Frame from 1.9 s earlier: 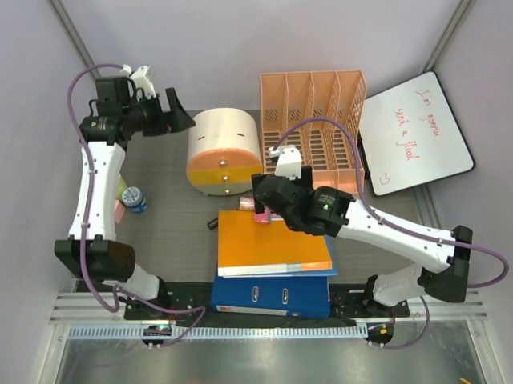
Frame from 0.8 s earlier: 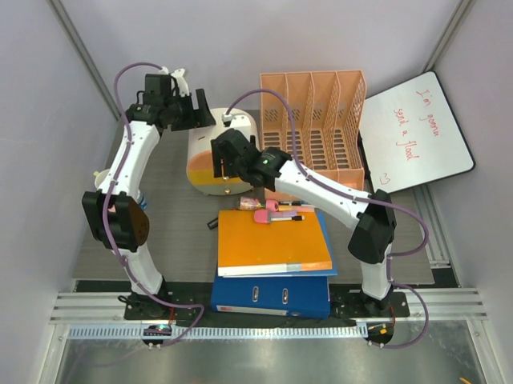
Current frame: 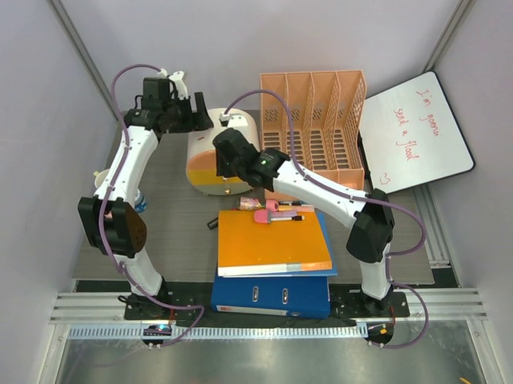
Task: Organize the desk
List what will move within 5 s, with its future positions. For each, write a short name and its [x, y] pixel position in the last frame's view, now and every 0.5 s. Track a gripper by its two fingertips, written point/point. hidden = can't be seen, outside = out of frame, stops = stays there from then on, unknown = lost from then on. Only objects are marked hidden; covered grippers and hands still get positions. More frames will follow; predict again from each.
orange arched drawer: [224, 155] [221, 155] [221, 155] [221, 155] [221, 155] [221, 155] [222, 156] [225, 158] [226, 167] [226, 171] [226, 171]
robot's right gripper: [218, 166]/[226, 165] [219, 166]/[223, 165] [227, 187]/[232, 186] [211, 166]/[228, 164] [209, 167]/[224, 165] [213, 165]/[224, 164] [217, 162]/[224, 161] [222, 169]/[229, 169] [222, 177]/[229, 176] [222, 193]/[237, 191] [245, 205]/[265, 202]

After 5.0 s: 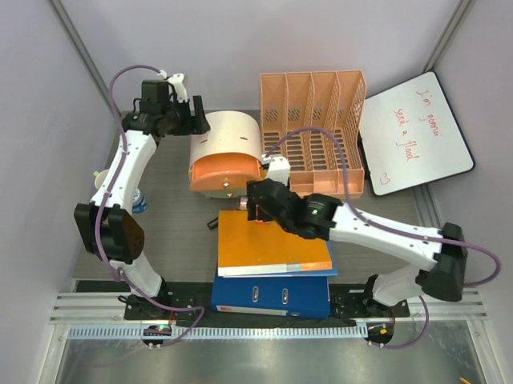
pink eraser: [262, 216] [262, 216] [262, 216] hidden hidden hidden hidden hidden hidden hidden [237, 168]
robot's left gripper: [189, 127]/[210, 127] [193, 121]/[214, 120] [205, 125]/[225, 125] [204, 127]/[225, 127] [204, 127]/[224, 127] [203, 128]/[223, 128] [199, 130]/[220, 131] [199, 133]/[220, 134] stops
robot's right gripper: [249, 204]/[269, 201] [273, 216]/[294, 213] [265, 220]/[285, 217] [255, 222]/[276, 218] [258, 217]/[274, 214] [264, 223]/[280, 220] [254, 182]/[273, 179] [228, 160]/[246, 155] [226, 163]/[244, 159] [224, 166]/[249, 159] [264, 175]/[290, 168]

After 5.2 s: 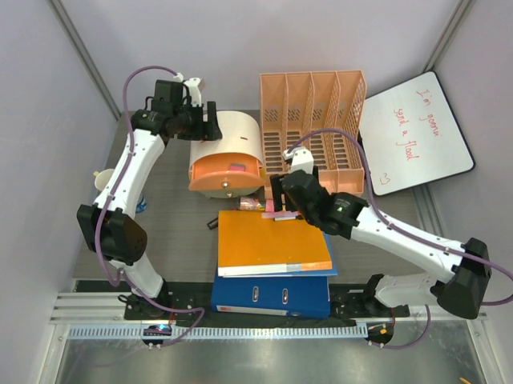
lilac highlighter: [280, 214] [280, 214] [279, 214] [278, 214] [278, 214] [278, 214] [278, 214] [277, 215] [275, 220] [273, 203] [255, 155]
robot's right gripper: [277, 194]/[301, 188] [289, 207]/[311, 205] [280, 213]/[300, 210] [281, 220]/[298, 217] [281, 222]/[297, 218] [275, 213]/[292, 208] [272, 215]/[289, 208] [267, 217]/[282, 210] [272, 221]/[280, 217] [277, 217]/[280, 216] [256, 156]/[259, 154]

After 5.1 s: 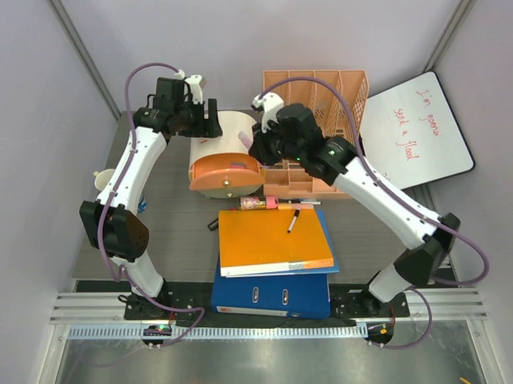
orange arched drawer: [226, 171] [226, 171] [226, 171] [226, 171] [226, 171] [226, 171] [226, 168] [226, 163] stops
robot's right gripper: [252, 152]/[255, 150] [239, 165]/[241, 161] [227, 152]/[229, 148] [219, 163]/[226, 147] [222, 155]/[230, 142] [228, 185]/[239, 176] [216, 203]/[226, 196] [215, 197]/[225, 189] [214, 177]/[224, 169] [223, 197]/[232, 190] [227, 187]/[237, 181]

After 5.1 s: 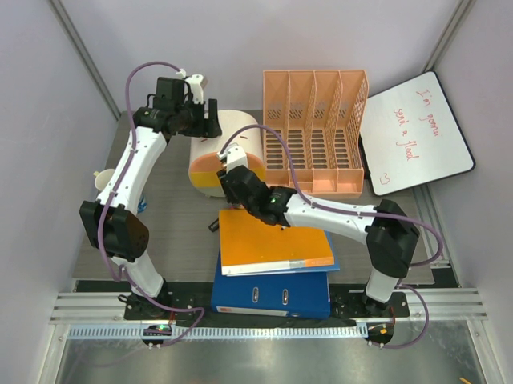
white marker with black cap: [291, 220] [291, 220] [291, 220] [291, 220] hidden hidden hidden hidden hidden [285, 210] [285, 210]
robot's right gripper: [226, 185]/[237, 180] [225, 187]/[234, 183] [223, 180]/[230, 177] [223, 178]/[229, 176] [225, 189]/[231, 187] [225, 199]/[231, 197] [232, 201]/[242, 196] [235, 164]/[245, 161] [232, 176]/[240, 173] [230, 180]/[237, 178] [234, 184]/[240, 182]

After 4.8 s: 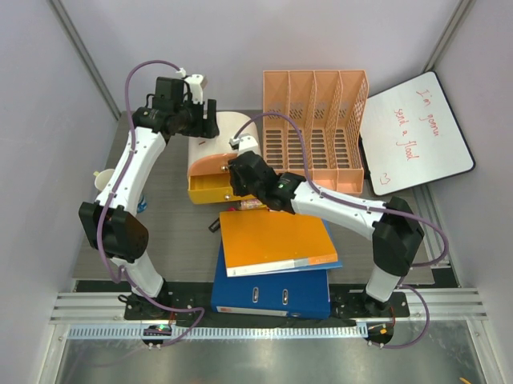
robot's right gripper: [232, 183]/[238, 181] [232, 183]/[238, 181] [226, 189]/[238, 185] [225, 203]/[236, 199] [225, 206]/[235, 202] [223, 200]/[231, 197] [223, 198]/[229, 196] [223, 208]/[226, 207] [221, 207]/[231, 204] [215, 200]/[225, 198] [217, 198]/[228, 195]

